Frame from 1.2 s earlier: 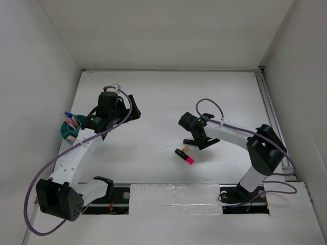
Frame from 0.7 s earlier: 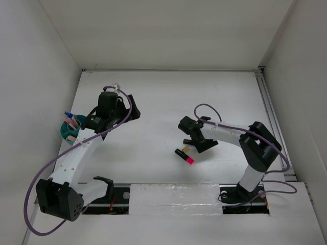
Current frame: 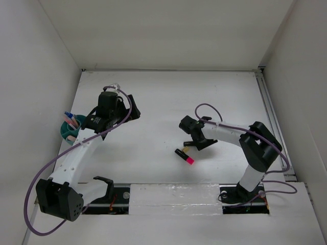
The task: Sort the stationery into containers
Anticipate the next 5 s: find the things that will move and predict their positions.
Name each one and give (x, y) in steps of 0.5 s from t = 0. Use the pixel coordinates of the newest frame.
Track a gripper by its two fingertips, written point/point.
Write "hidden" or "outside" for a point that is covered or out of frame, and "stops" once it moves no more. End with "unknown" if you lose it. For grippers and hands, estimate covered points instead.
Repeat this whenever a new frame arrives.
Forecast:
blue-capped black highlighter: (194, 143) (191, 138) (188, 133) (185, 128) (181, 127) (178, 127) (174, 126) (170, 125) (170, 125) (170, 125) (173, 127)
robot's left gripper: (122, 118)/(140, 113) (122, 118)/(139, 113) (122, 118)/(139, 113) (124, 118)/(141, 114) (127, 119)/(144, 116) stops
robot's right gripper: (198, 139)/(201, 146) (194, 126)/(194, 130) (191, 121)/(192, 125) (189, 121)/(192, 124) (183, 119)/(186, 120) (178, 121)/(181, 122) (171, 121)/(175, 121) (169, 120)/(172, 120) stops

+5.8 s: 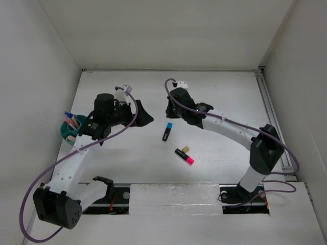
blue-capped black highlighter: (167, 132) (167, 132) (167, 132) (167, 131) (166, 129) (162, 125) (153, 119) (146, 117) (143, 120) (141, 122) (138, 126)
robot's left gripper: (139, 118)/(153, 119) (134, 116)/(149, 116) (123, 117)/(141, 114) (122, 117)/(140, 114) (123, 118)/(141, 114) (139, 118)/(153, 119) (141, 119)/(153, 120) (136, 119)/(149, 120) (135, 121)/(146, 121) (137, 121)/(144, 122) (136, 122)/(140, 122)
robot's right gripper: (167, 111)/(167, 111) (163, 110)/(175, 111) (166, 122)/(178, 125) (167, 124)/(175, 126) (169, 125)/(173, 126) (158, 110)/(163, 111) (141, 103)/(145, 103) (142, 108)/(146, 108) (140, 111)/(144, 111) (136, 112)/(140, 112) (132, 114)/(136, 113)

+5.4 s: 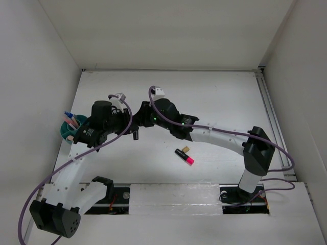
blue-capped black highlighter: (135, 128) (130, 126) hidden hidden hidden hidden hidden hidden hidden (96, 95) hidden
robot's left gripper: (136, 127)/(138, 127) (130, 129)/(132, 128) (116, 105)/(118, 105) (71, 105)/(73, 103) (53, 101)/(55, 99) (53, 106)/(55, 104) (74, 102)/(76, 100) (77, 101)/(79, 100) (75, 93)/(77, 92) (85, 91)/(88, 91) (72, 104)/(74, 102)
robot's right gripper: (131, 120)/(135, 119) (129, 126)/(143, 123) (145, 135)/(157, 132) (155, 134)/(166, 131) (158, 135)/(169, 132) (158, 142)/(169, 138) (158, 144)/(168, 139) (163, 143)/(171, 137) (164, 142)/(173, 136) stops

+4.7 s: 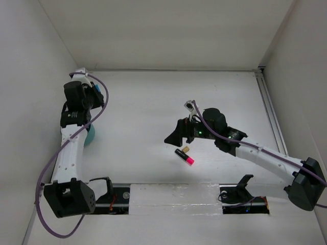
robot's left gripper: (99, 96)/(101, 95) (52, 110)/(54, 108) (51, 115)/(53, 113) (57, 118)/(59, 117) (51, 118)/(53, 117) (55, 117)/(57, 115) (55, 119)/(57, 117) (59, 122)/(61, 121) (58, 122)/(60, 120) (57, 121)/(59, 120) (62, 120)/(64, 118)

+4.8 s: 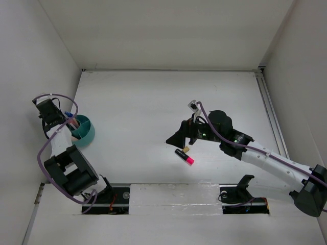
robot's left gripper: (57, 122)/(59, 120) (64, 122)/(66, 121) (61, 122)/(67, 118) (44, 119)/(61, 103) (82, 115)/(100, 107) (93, 119)/(110, 112) (95, 120)/(112, 113) (96, 120)/(113, 113) (96, 120)/(113, 113) (96, 120)/(113, 113) (93, 121)/(110, 113)
robot's right gripper: (166, 141)/(174, 134) (166, 141)/(174, 134) (166, 141)/(174, 134) (165, 138)/(175, 133) (170, 140)/(184, 137) (178, 153)/(191, 152) (187, 158)/(199, 160) (187, 159)/(200, 161) (181, 160)/(193, 158) (182, 162)/(190, 161) (177, 162)/(182, 161)

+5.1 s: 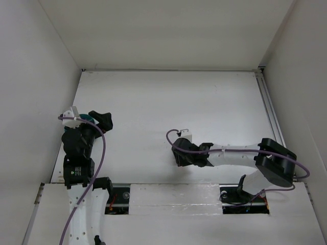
pink-capped black highlighter: (179, 156) (168, 151) (157, 147) (147, 138) (137, 128) (131, 123) (124, 119) (97, 103) hidden hidden (61, 104)
robot's left gripper: (93, 121)/(109, 113) (96, 121)/(112, 114) (112, 118)/(128, 118) (124, 120)/(137, 119) (126, 121)/(138, 119) (130, 119)/(133, 118) (125, 111)/(126, 111) (89, 96)/(91, 96) (67, 81)/(69, 80) (48, 90)/(50, 89) (57, 103)/(58, 102)
robot's right gripper: (177, 162)/(181, 161) (176, 165)/(180, 163) (160, 154)/(163, 151) (149, 140)/(153, 138) (137, 133)/(141, 131) (133, 131)/(137, 129) (125, 135)/(137, 126) (137, 138)/(151, 128) (145, 142)/(159, 131) (147, 151)/(159, 139) (146, 155)/(157, 143)

